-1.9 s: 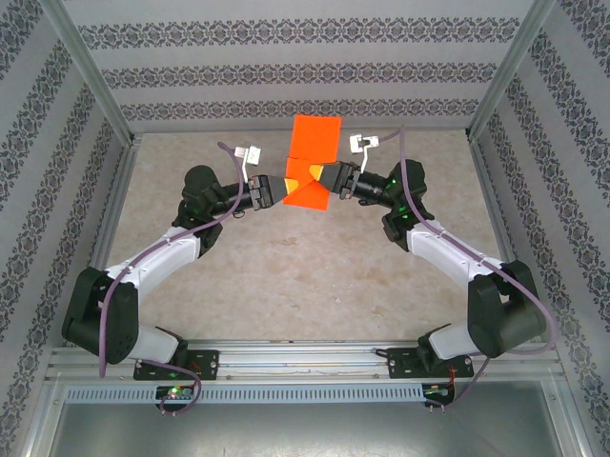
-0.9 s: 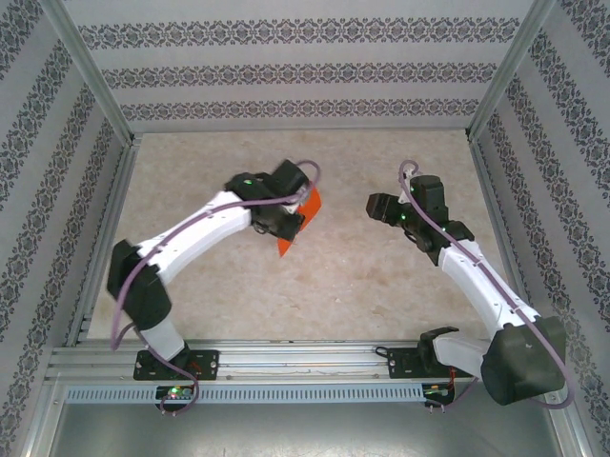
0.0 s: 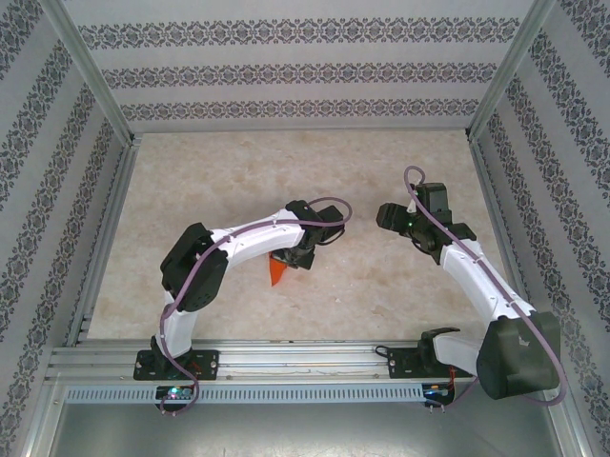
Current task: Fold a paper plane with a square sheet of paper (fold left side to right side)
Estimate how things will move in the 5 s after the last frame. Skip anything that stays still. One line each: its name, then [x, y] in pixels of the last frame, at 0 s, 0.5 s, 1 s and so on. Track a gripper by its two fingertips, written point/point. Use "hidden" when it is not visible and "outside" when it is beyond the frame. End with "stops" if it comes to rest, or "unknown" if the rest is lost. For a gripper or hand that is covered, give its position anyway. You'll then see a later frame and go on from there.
orange paper sheet: [282, 251] [290, 255] [290, 255] [290, 255] [291, 255] [294, 254] [297, 253] stops
robot's left gripper: [285, 261]/[287, 261] [300, 265]/[319, 270] [282, 228]/[301, 226] [253, 224]/[270, 218] [255, 228]/[270, 222] [262, 238]/[274, 233] [275, 260]/[283, 257] [277, 264]/[285, 261] [283, 262]/[290, 259] [283, 259]/[293, 255] [284, 254]/[294, 250]
robot's right gripper: [384, 214]/[406, 221] [380, 218]/[402, 225] [356, 229]/[365, 233] [306, 255]/[306, 255] [304, 259]/[304, 259] [310, 258]/[310, 258] stops

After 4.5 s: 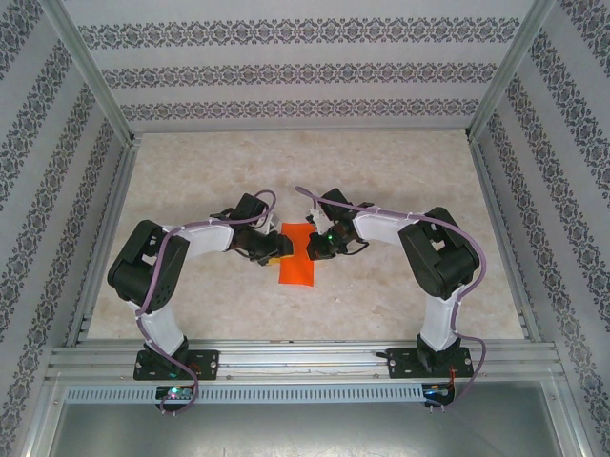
robot's left gripper: [283, 259]/[293, 255] [284, 254]/[294, 250] [283, 254]/[294, 249] [287, 253]/[292, 250] [288, 254]/[288, 254] [290, 255]/[290, 255] [290, 255]/[290, 254] [291, 255]/[291, 255] [291, 255]/[291, 255] [284, 256]/[292, 252] [282, 231]/[287, 229]
robot's right gripper: [311, 257]/[311, 257] [313, 256]/[313, 256] [314, 255]/[314, 255] [316, 252]/[316, 252] [317, 250]/[319, 250] [312, 252]/[329, 243] [297, 289]/[312, 268] [290, 283]/[300, 265] [293, 274]/[295, 272] stops

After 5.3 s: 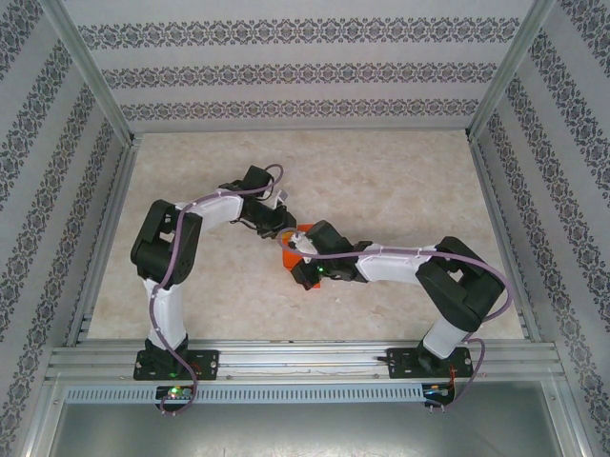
robot's right gripper: [294, 274]/[294, 274] [294, 274]/[294, 274] [300, 269]/[300, 269] [306, 266]/[306, 266] stops

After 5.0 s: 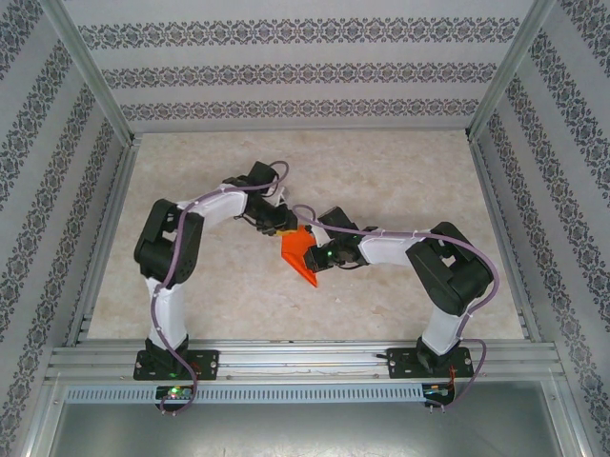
robot's left gripper: [289, 233]/[296, 231] [280, 248]/[283, 247] [295, 255]/[298, 254] [295, 259]/[298, 258] stops
robot's right gripper: [307, 263]/[307, 263] [307, 263]/[307, 263] [307, 263]/[307, 263] [307, 263]/[307, 263] [307, 263]/[307, 263] [307, 263]/[307, 263] [307, 263]/[308, 263] [309, 247]/[317, 246] [304, 268]/[304, 268] [305, 275]/[305, 275] [304, 279]/[304, 279]

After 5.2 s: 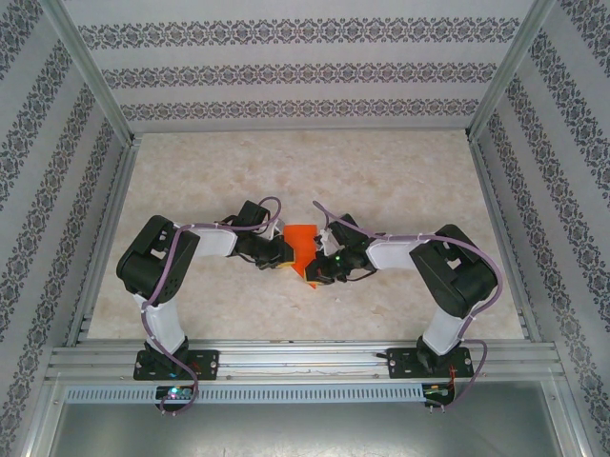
robot's left gripper: [293, 263]/[295, 262] [293, 263]/[295, 262] [292, 263]/[294, 262] [292, 263]/[294, 262] [292, 263]/[294, 262] [292, 262]/[295, 261] [290, 256]/[293, 254] [300, 271]/[302, 270] [301, 266]/[303, 265] [298, 268]/[300, 267] [277, 253]/[279, 252]
robot's right gripper: [305, 281]/[305, 281] [305, 284]/[305, 284] [306, 285]/[306, 285] [313, 293]/[313, 293] [305, 278]/[305, 278] [310, 282]/[310, 282] stops

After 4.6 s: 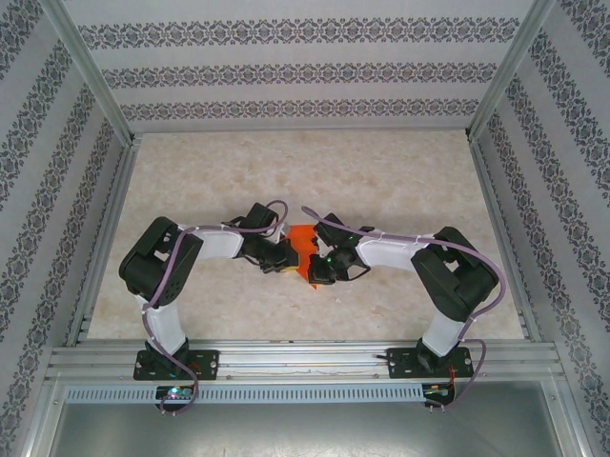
robot's left gripper: [297, 267]/[298, 266] [275, 252]/[276, 251] [287, 253]/[288, 253] [298, 260]/[299, 260] [296, 263]/[297, 262] [297, 263]/[297, 263] [297, 263]/[297, 263] [296, 263]/[297, 263] [296, 263]/[296, 263] [296, 263]/[297, 262] [292, 252]/[301, 250]
robot's right gripper: [313, 282]/[313, 282] [313, 282]/[313, 282] [313, 282]/[313, 282] [313, 282]/[313, 282] [312, 280]/[312, 280] [301, 273]/[301, 273] [300, 273]/[300, 273] [302, 275]/[303, 275] [313, 282]/[313, 282] [319, 286]/[319, 286] [320, 263]/[330, 264]

